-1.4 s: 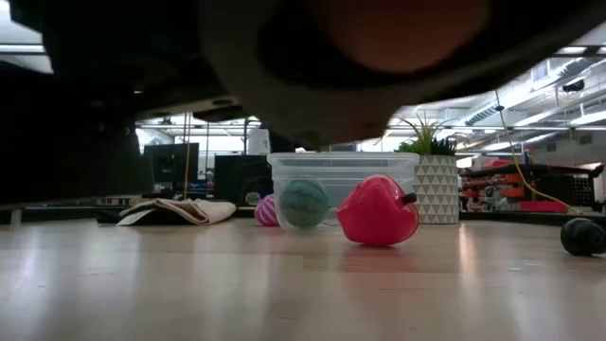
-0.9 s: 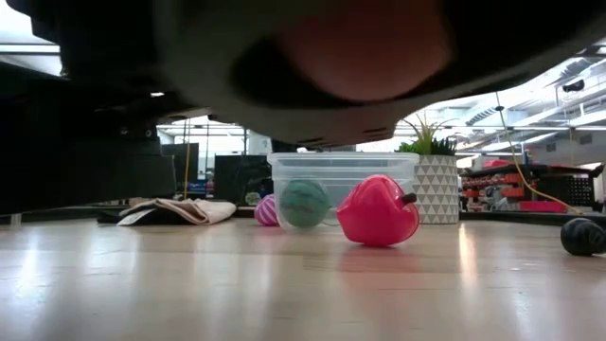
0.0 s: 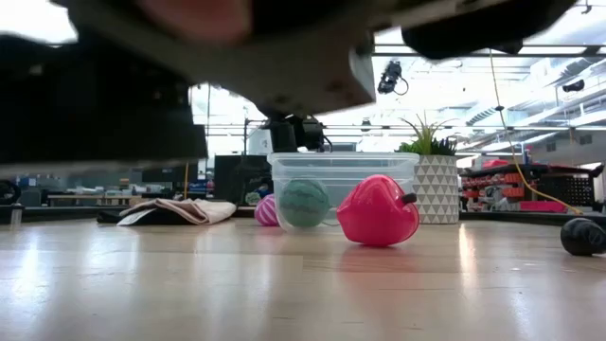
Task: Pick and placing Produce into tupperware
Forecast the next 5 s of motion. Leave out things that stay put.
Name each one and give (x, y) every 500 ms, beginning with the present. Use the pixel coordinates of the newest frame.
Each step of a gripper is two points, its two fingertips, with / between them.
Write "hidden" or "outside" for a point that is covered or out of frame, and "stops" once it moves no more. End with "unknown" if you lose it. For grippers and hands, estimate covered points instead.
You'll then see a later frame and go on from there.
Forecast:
small pink toy peach: (197, 3) (239, 28) (280, 52) (313, 72) hidden hidden hidden (353, 26) (352, 80) (335, 150) (332, 155)
robot's left gripper: (289, 215)/(301, 214) (293, 188)/(305, 186) (304, 133)/(314, 127) (315, 68)/(324, 57) outside outside outside (352, 28)/(357, 16) (362, 88)/(365, 79) (332, 157)/(332, 153) (331, 162)/(331, 160)

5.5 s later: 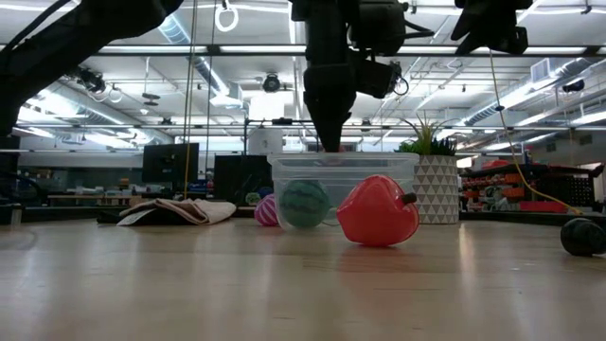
small pink toy peach: (332, 155) (339, 215) stops
robot's left gripper: (330, 162)/(330, 160) (331, 162)/(330, 160) (320, 138)/(319, 135) (310, 30)/(313, 23) outside outside outside outside outside outside outside
robot's right gripper: (453, 41)/(458, 55) (453, 41)/(458, 55) (456, 44)/(461, 57) (465, 41)/(470, 55) outside/(540, 5) outside (578, 79)/(548, 100) (604, 152)/(552, 169) (564, 130)/(525, 148) (582, 132)/(539, 151) outside/(563, 161)

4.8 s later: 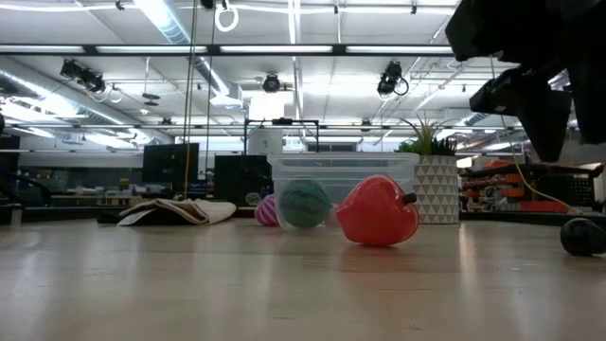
dark toy eggplant: (585, 237) (585, 237) (585, 237) (585, 237) (585, 237) (585, 237) (585, 237) (586, 237) (563, 212) (502, 148) (423, 105)
robot's left gripper: outside (239, 36)/(238, 34) (225, 82)/(225, 81) (218, 100)/(218, 99) stops
robot's right gripper: (600, 145)/(555, 163) outside/(562, 160) (604, 157)/(561, 177) outside/(577, 200) (591, 216)/(554, 221) outside/(565, 228) outside/(571, 250) outside/(572, 253) outside/(579, 252) (591, 208)/(559, 214) (418, 93)/(412, 104)

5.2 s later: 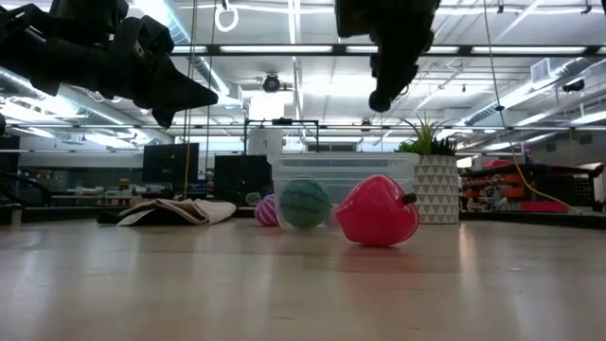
dark toy eggplant: (381, 100) (377, 148) (377, 158) hidden hidden hidden hidden hidden hidden hidden hidden
robot's left gripper: (218, 100)/(218, 98) (218, 102)/(217, 101) (217, 104)/(217, 103) (217, 104)/(217, 103) (217, 105)/(216, 103) (217, 105)/(216, 103) (217, 104)/(217, 103) (216, 77)/(216, 75) (184, 47)/(182, 43) (177, 43)/(176, 40) (178, 45)/(177, 43)
robot's right gripper: (382, 103)/(380, 112) (376, 157)/(376, 161) (377, 159)/(376, 163) (376, 159)/(375, 164) (413, 99)/(410, 111) (543, 14)/(530, 43) outside (489, 163)/(497, 183) (410, 134)/(432, 156) (410, 119)/(426, 132) (463, 183)/(493, 197)

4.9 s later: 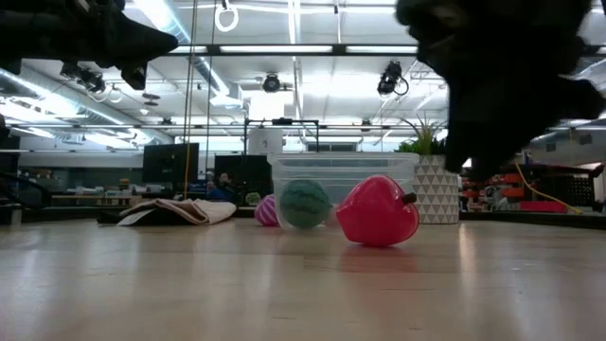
red toy apple: (378, 211) (378, 211) (378, 211) (378, 211) (378, 211) (378, 211) (376, 211) (363, 185) (343, 142) (331, 110) (347, 122)
robot's left gripper: (178, 45)/(177, 42) (179, 45)/(177, 42) (178, 53)/(177, 51) (177, 56)/(177, 55) (177, 58)/(176, 56) stops
robot's right gripper: (453, 174)/(477, 185) (445, 188)/(473, 198) (407, 178)/(449, 200) (376, 178)/(418, 195) (346, 193)/(394, 212) (343, 209)/(391, 224) (351, 212)/(388, 224) (333, 186)/(370, 203) (294, 89)/(329, 109) (317, 116)/(355, 129) (323, 114)/(369, 128)

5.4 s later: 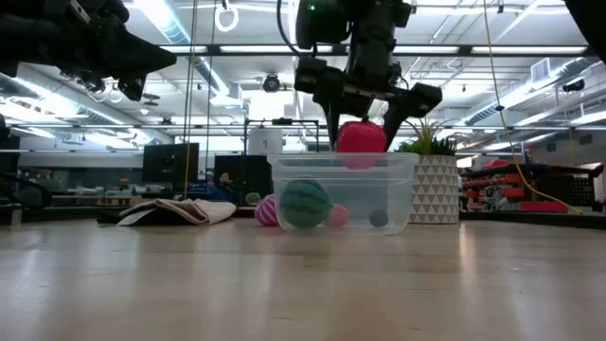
red toy apple: (361, 145) (353, 161) (361, 202) (364, 206) stops
robot's left gripper: (176, 61)/(176, 60) (176, 64)/(175, 62) (176, 64)/(175, 62) (176, 64)/(175, 62) (176, 63)/(175, 62) (174, 34)/(173, 31) outside outside (172, 5)/(172, 2) (172, 9)/(172, 8) (172, 9)/(172, 8)
robot's right gripper: (336, 146)/(383, 155) (323, 150)/(369, 162) (319, 148)/(371, 162) (279, 97)/(323, 121) (252, 62)/(278, 92) (237, 89)/(256, 118) (222, 90)/(237, 117) (236, 133)/(243, 144) (249, 154)/(270, 168) (258, 168)/(289, 182) (254, 180)/(289, 195)

